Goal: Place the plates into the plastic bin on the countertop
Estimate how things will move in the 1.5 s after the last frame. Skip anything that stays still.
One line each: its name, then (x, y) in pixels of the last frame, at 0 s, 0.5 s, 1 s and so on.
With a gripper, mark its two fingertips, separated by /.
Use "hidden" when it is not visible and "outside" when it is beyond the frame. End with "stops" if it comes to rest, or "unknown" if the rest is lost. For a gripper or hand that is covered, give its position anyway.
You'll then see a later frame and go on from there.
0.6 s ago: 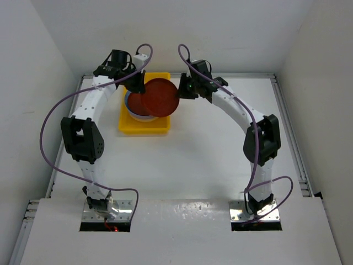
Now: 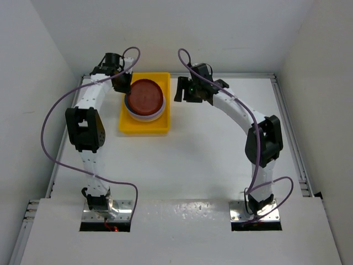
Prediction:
robot's left gripper: (130, 92)/(130, 92) (125, 93)/(131, 95) (85, 91)/(97, 91) (76, 128)/(88, 125)
robot's right gripper: (176, 99)/(188, 100) (182, 98)/(195, 99) (230, 111)/(248, 118) (242, 123)/(260, 132)

